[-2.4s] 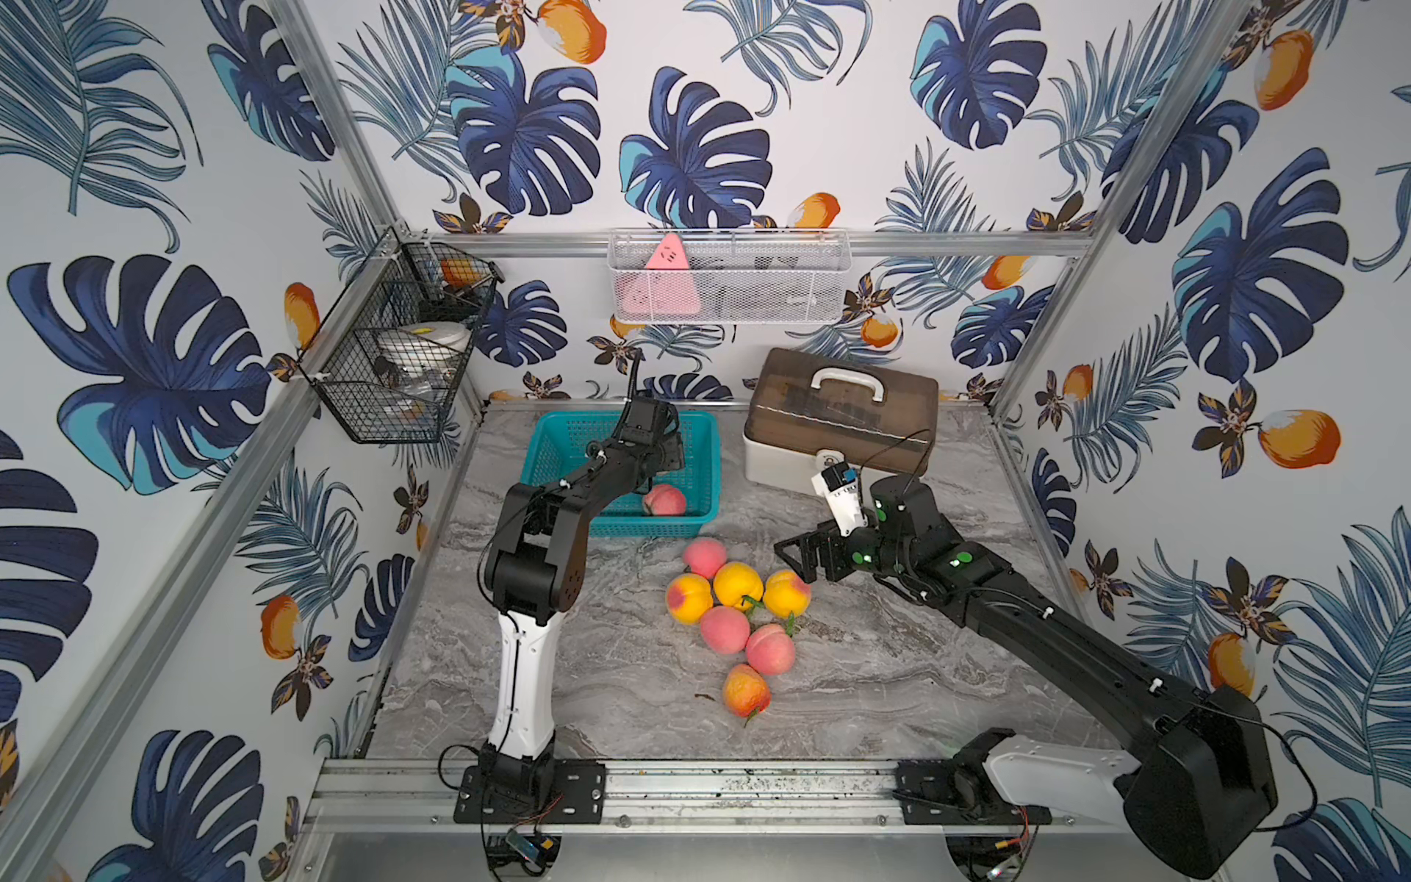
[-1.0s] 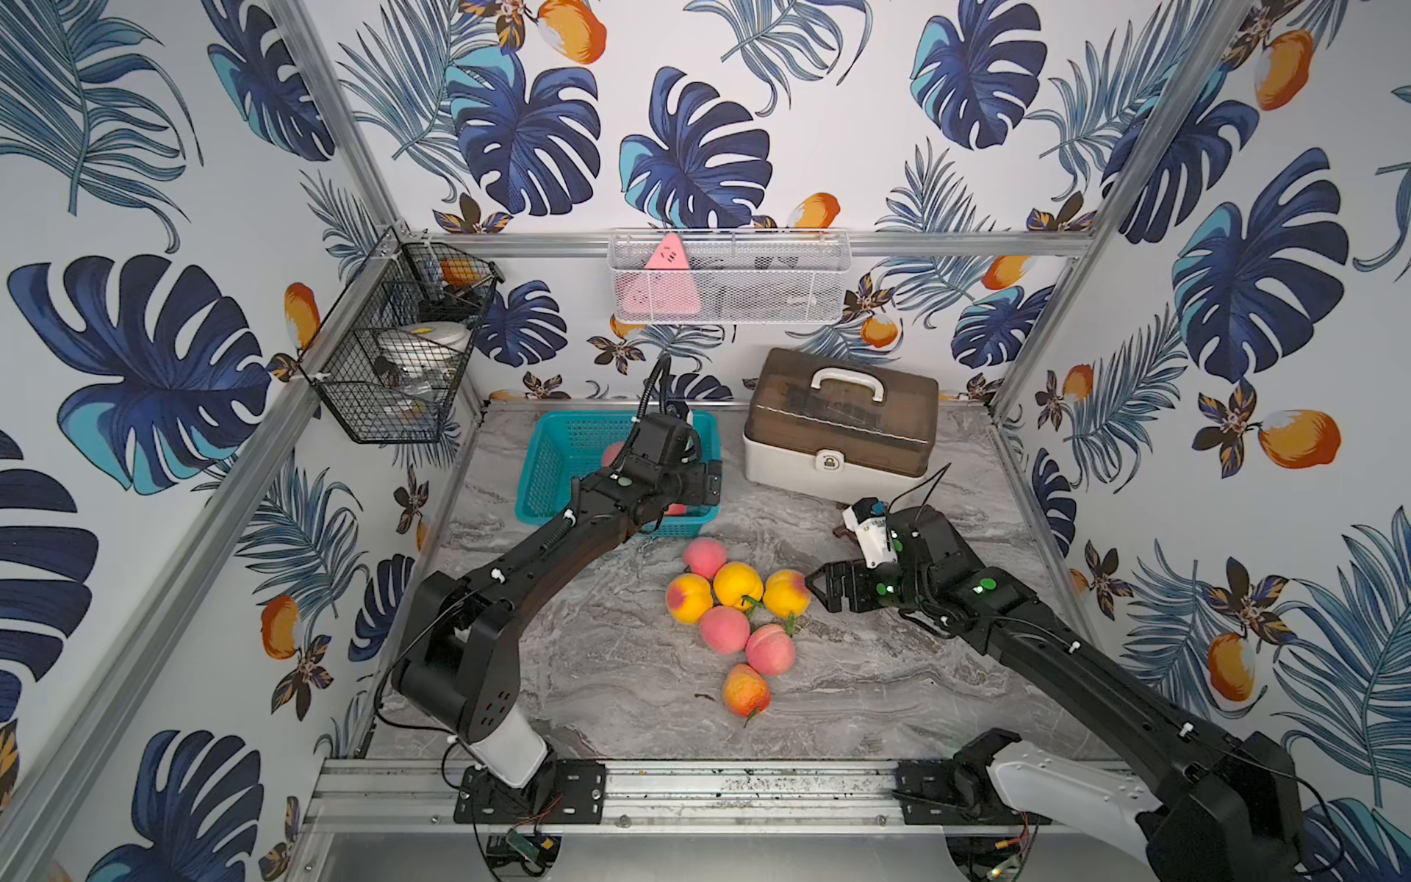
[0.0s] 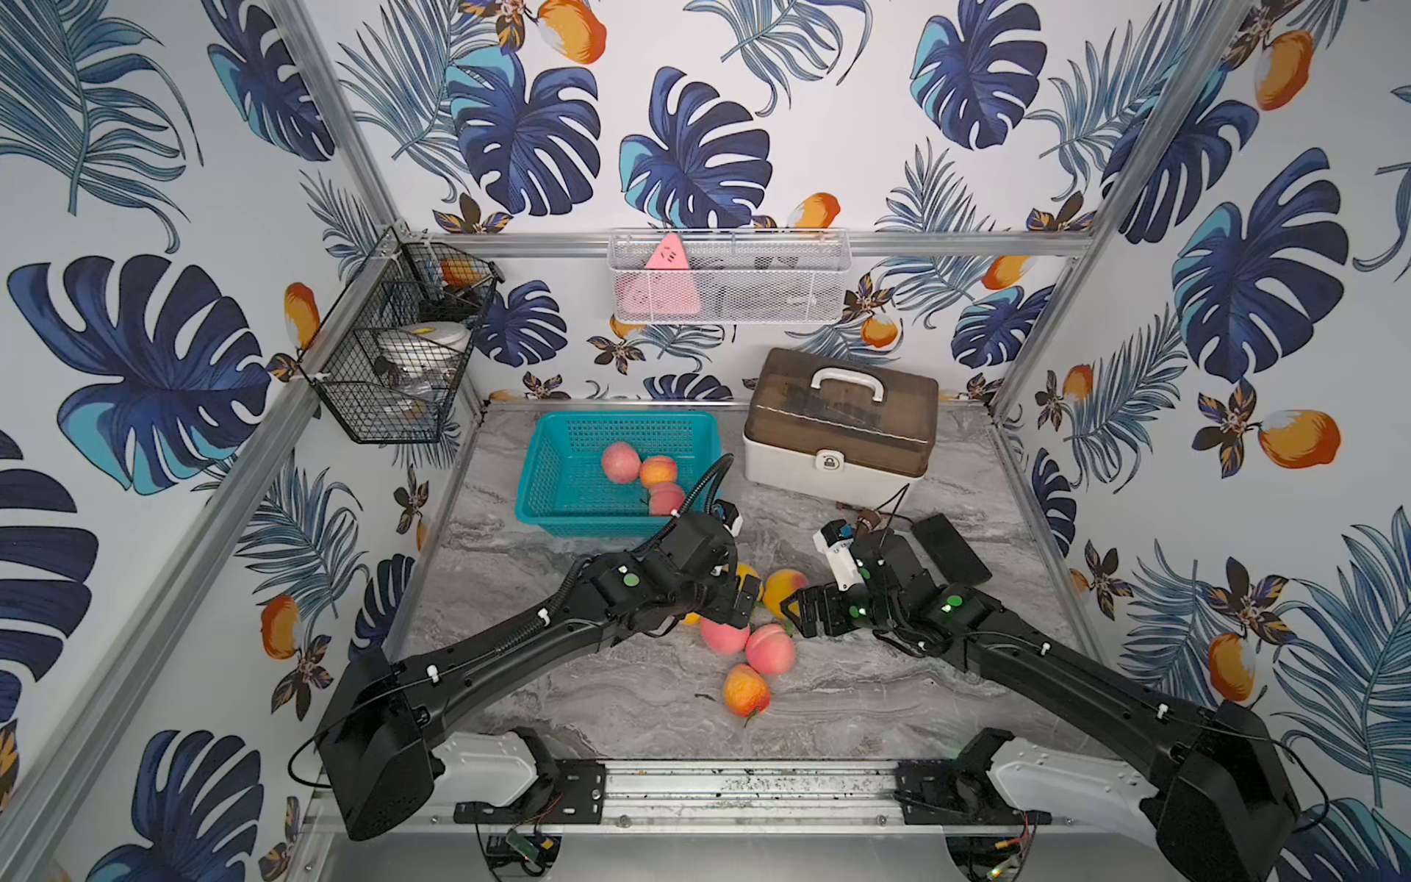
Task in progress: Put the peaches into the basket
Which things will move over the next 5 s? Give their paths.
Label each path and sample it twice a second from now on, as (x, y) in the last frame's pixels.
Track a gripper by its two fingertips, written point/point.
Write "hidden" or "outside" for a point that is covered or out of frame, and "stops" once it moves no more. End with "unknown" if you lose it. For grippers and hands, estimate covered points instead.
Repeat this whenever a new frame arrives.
robot's left gripper: (702, 571)/(757, 594) (698, 593)/(752, 616) (703, 610)/(755, 633) (714, 615)/(765, 637) (715, 616)/(765, 639) (715, 615)/(765, 638) (715, 614)/(765, 636) (722, 609)/(772, 630) (736, 589)/(781, 596) (751, 588)/(794, 594) (760, 599)/(800, 605)
robot's right gripper: (782, 607)/(829, 594) (772, 608)/(818, 595) (768, 601)/(814, 588) (770, 595)/(817, 584) (768, 596)/(811, 585) (773, 598)/(810, 589) (776, 598)/(811, 589) (794, 583)/(828, 568) (790, 600)/(821, 573) (773, 617)/(800, 581) (768, 619)/(795, 581)

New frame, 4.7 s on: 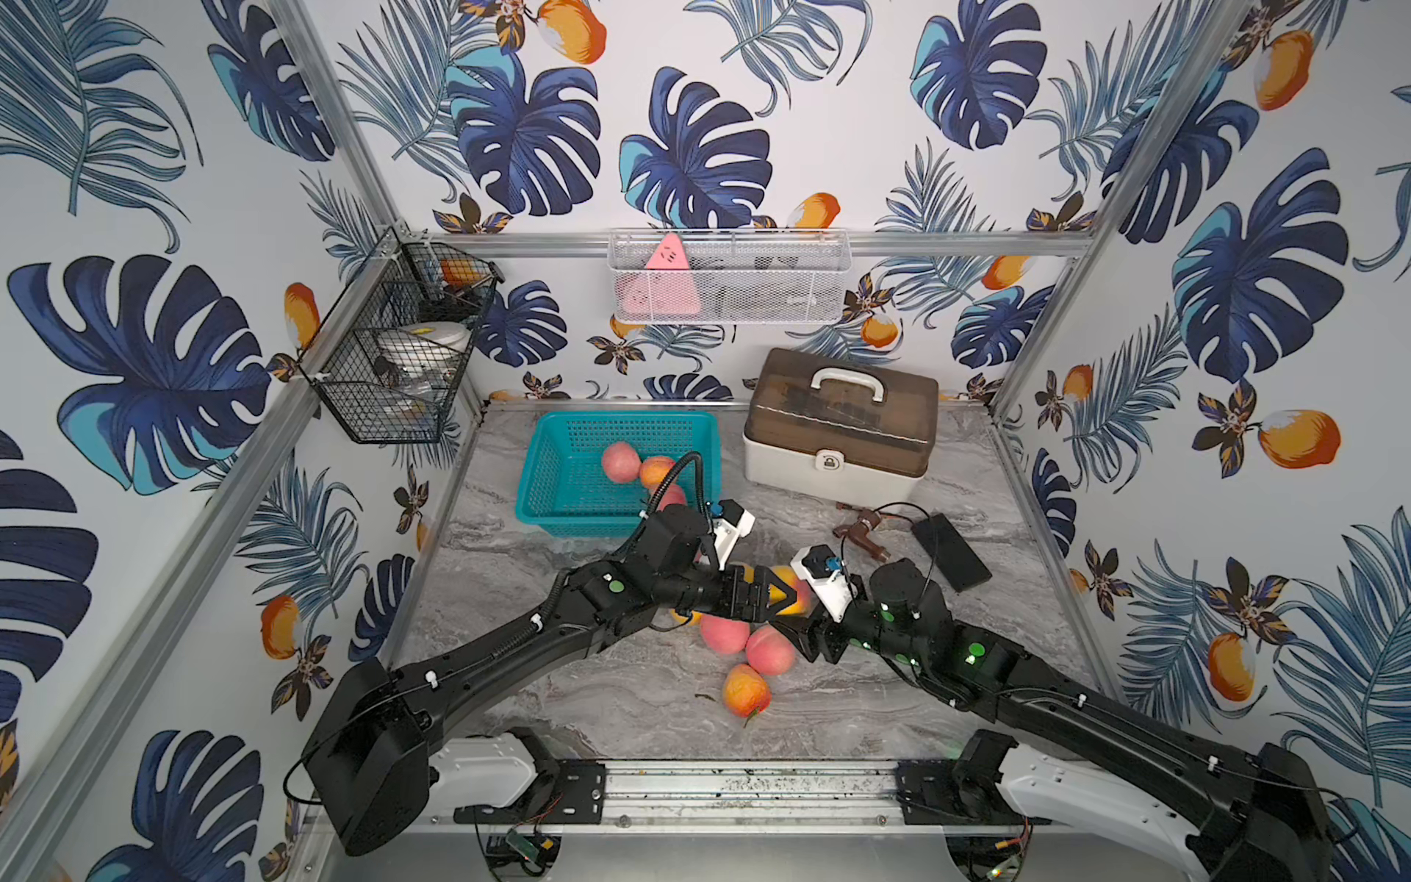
yellow peach with red blush: (789, 591) (785, 591) (782, 591) (772, 585) (747, 557) (715, 520) (677, 485) hidden hidden hidden hidden
robot's left gripper: (753, 592)/(796, 598) (765, 601)/(803, 608) (771, 604)/(800, 608) (761, 591)/(791, 597) (734, 562)/(766, 568) (703, 525)/(737, 530) (661, 491)/(698, 493) (630, 473)/(667, 473) (617, 482)/(653, 480) (609, 488)/(644, 486) (611, 497)/(644, 494)
robot's right gripper: (770, 618)/(797, 581) (769, 619)/(795, 581) (770, 622)/(796, 583) (766, 621)/(799, 576) (765, 613)/(802, 566) (785, 575)/(828, 542) (797, 561)/(841, 534) (809, 542)/(857, 524) (820, 536)/(868, 522) stops

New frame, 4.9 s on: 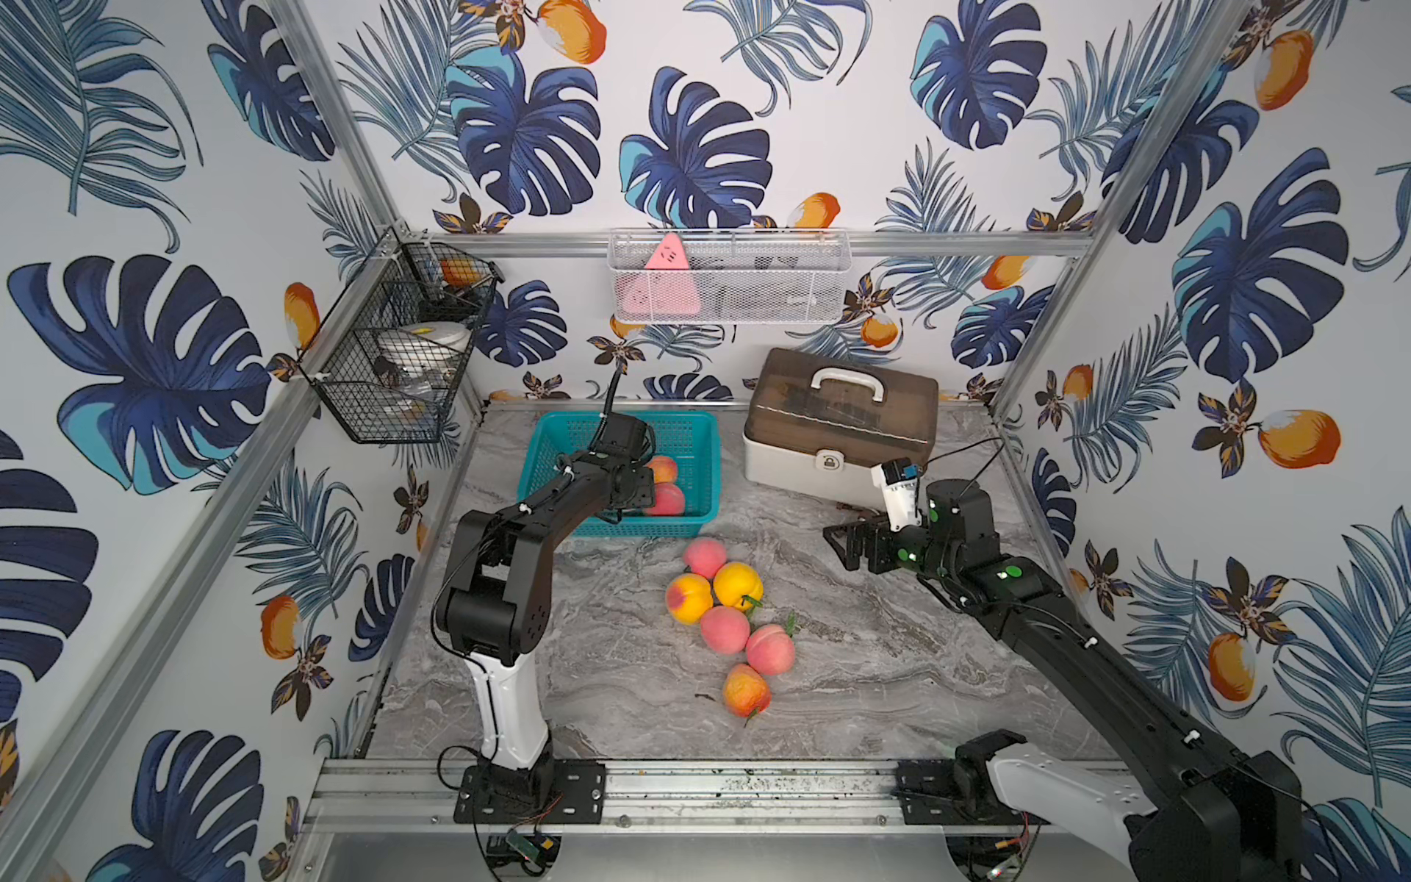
robot's left gripper: (610, 495)/(644, 492) (611, 501)/(644, 498) (611, 504)/(647, 501) (610, 502)/(651, 497) (607, 491)/(658, 486) (621, 491)/(675, 488) (653, 517)/(709, 523) (679, 580)/(734, 595) (690, 615)/(744, 631) (710, 668)/(764, 692) (716, 678)/(769, 702)
robot's right gripper: (826, 532)/(872, 521) (826, 532)/(872, 521) (828, 534)/(874, 523) (829, 534)/(875, 523) (831, 547)/(877, 537) (826, 564)/(871, 552) (796, 612)/(838, 591) (782, 636)/(823, 612) (769, 646)/(808, 622) (776, 661)/(814, 638) (781, 687)/(818, 668)

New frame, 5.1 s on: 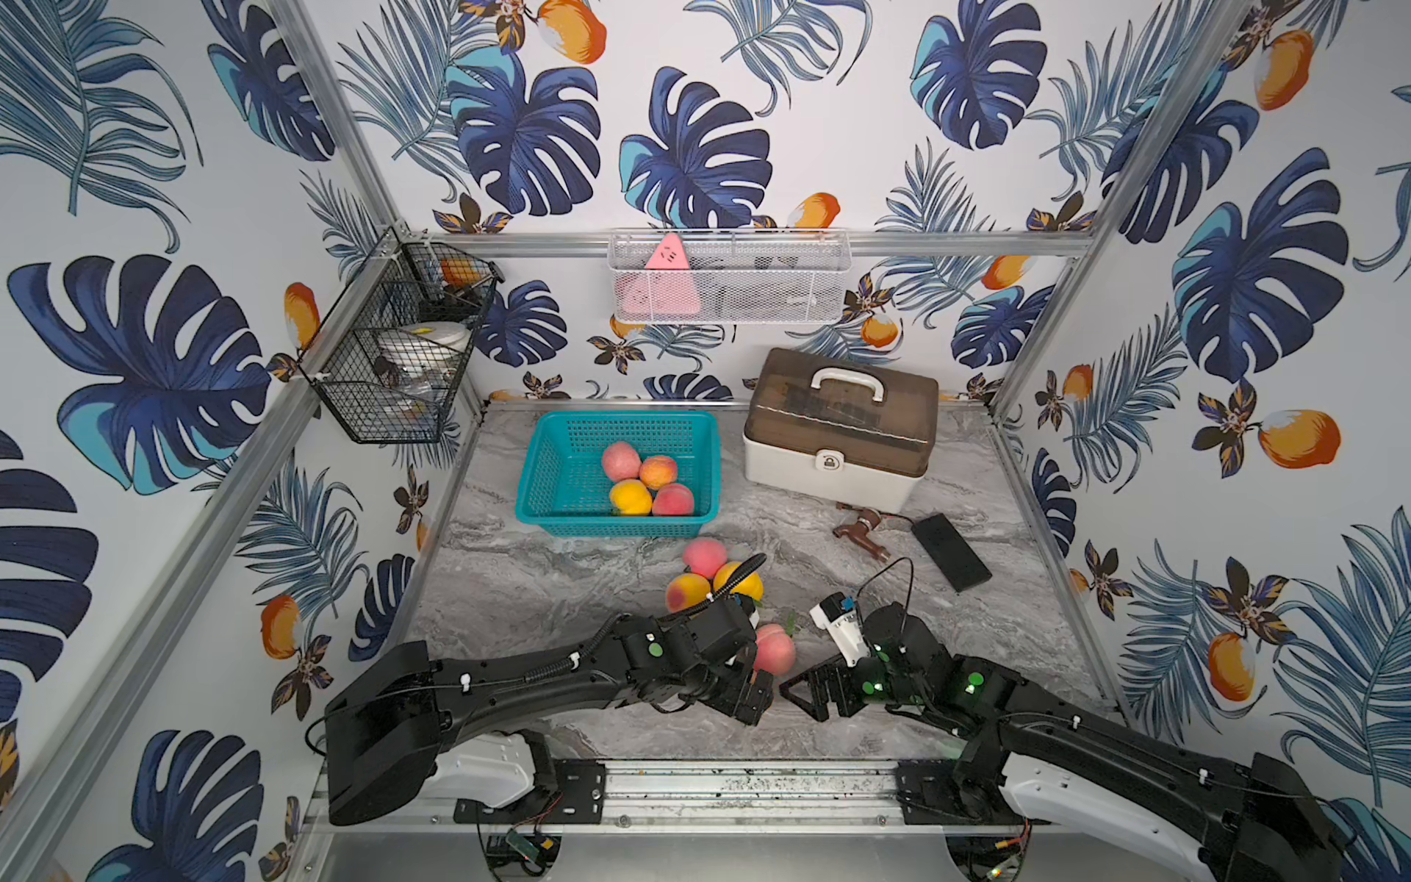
orange-red peach: hidden hidden hidden (752, 684) (750, 654) (732, 597) (703, 533) hidden hidden hidden hidden
robot's left gripper: (717, 678)/(770, 702) (721, 684)/(772, 707) (725, 691)/(767, 709) (732, 685)/(763, 699) (728, 664)/(760, 679) (718, 603)/(751, 614) (688, 538)/(719, 543) (648, 491)/(679, 491) (617, 472)/(648, 469) (595, 471)/(626, 467) (581, 476)/(612, 471)
robot's right gripper: (781, 691)/(818, 671) (784, 692)/(820, 673) (786, 684)/(823, 667) (788, 678)/(827, 660) (781, 649)/(820, 626) (786, 611)/(827, 587) (775, 564)/(814, 541) (752, 530)/(792, 509) (735, 510)/(772, 488) (726, 512)/(760, 489) (726, 513)/(758, 491)

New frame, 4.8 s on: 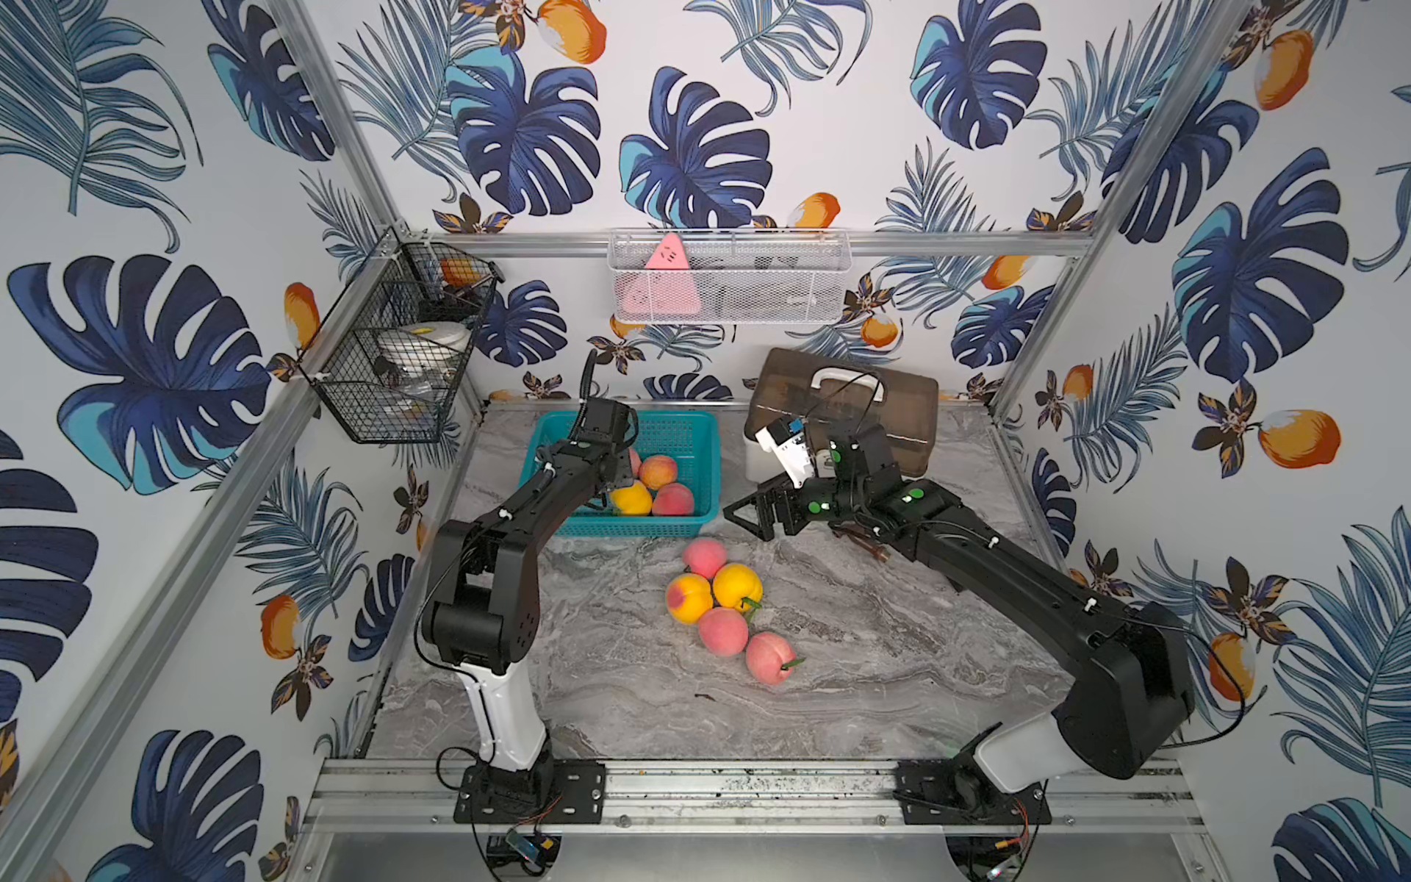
robot's left gripper: (586, 474)/(616, 470) (577, 485)/(606, 479) (579, 494)/(608, 488) (576, 495)/(615, 487) (578, 487)/(618, 479) (583, 495)/(626, 488) (609, 503)/(656, 500) (654, 558)/(709, 569) (672, 597)/(723, 613) (685, 621)/(732, 635) (690, 631)/(736, 642)
robot's right gripper: (726, 512)/(759, 490) (732, 509)/(764, 489) (732, 510)/(763, 490) (733, 509)/(764, 489) (745, 503)/(777, 483) (765, 539)/(803, 524) (760, 607)/(804, 586) (761, 640)/(806, 620) (756, 656)/(799, 635) (754, 667)/(797, 647) (756, 675)/(796, 656)

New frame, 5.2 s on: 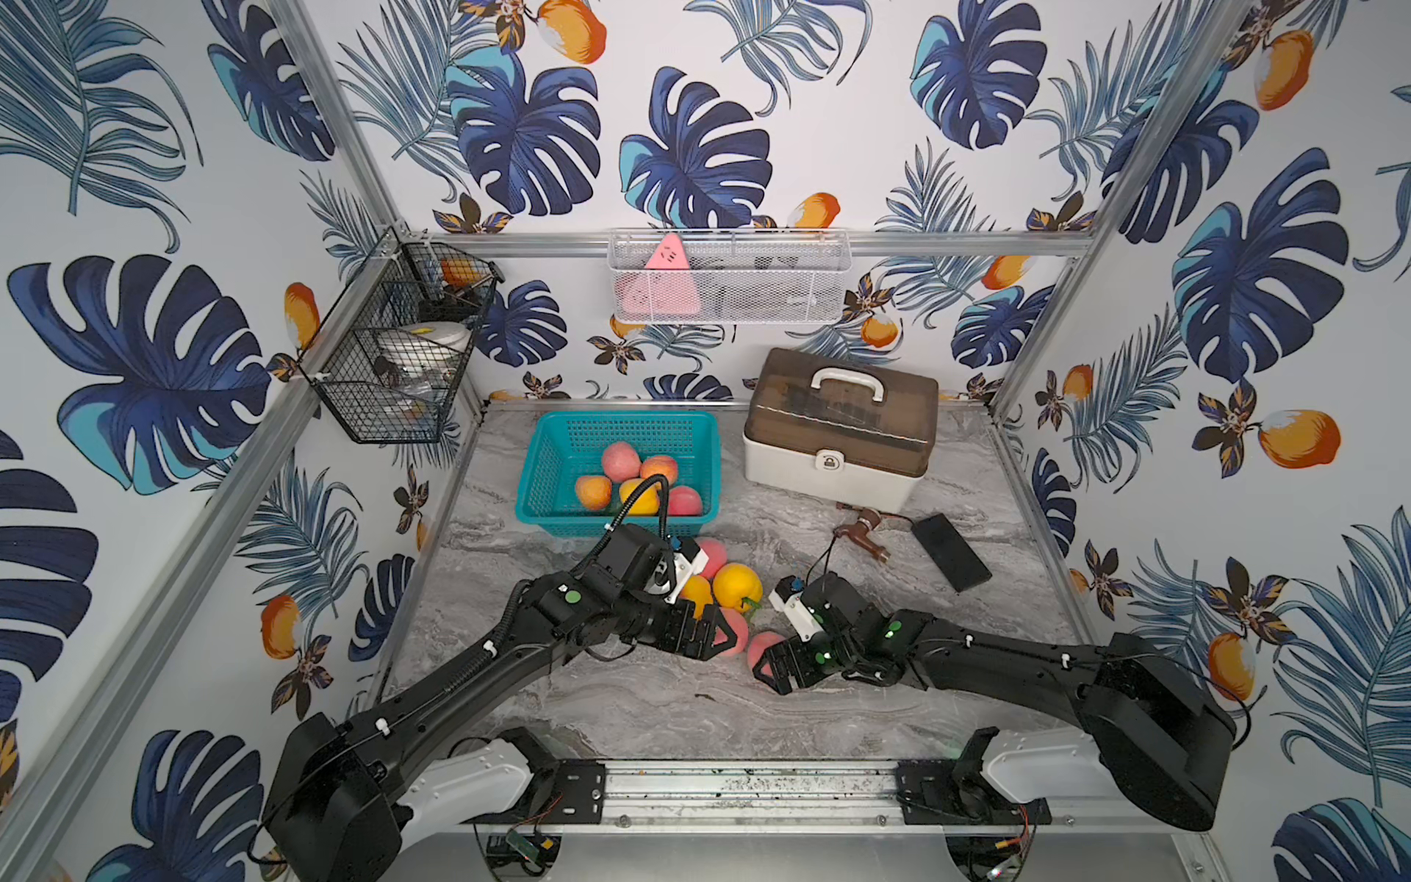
pink peach with leaf: (772, 657) (773, 654) (775, 646) (771, 629) (765, 617) (760, 610) (758, 605) (744, 564) (725, 514) (702, 464) (688, 442)
robot's left gripper: (690, 632)/(736, 643) (692, 637)/(738, 646) (696, 635)/(740, 643) (719, 625)/(758, 631) (739, 613)/(772, 613) (744, 613)/(774, 611) (749, 613)/(771, 611) (730, 576)/(761, 580) (708, 516)/(744, 519) (692, 460)/(728, 459) (674, 443)/(709, 440)
robot's right gripper: (755, 674)/(796, 654) (752, 668)/(790, 649) (760, 666)/(791, 649) (756, 646)/(780, 619) (748, 640)/(766, 603) (741, 634)/(758, 594) (737, 634)/(756, 590) (728, 615)/(758, 566) (748, 557)/(787, 524) (764, 527)/(807, 506) (780, 517)/(828, 501)

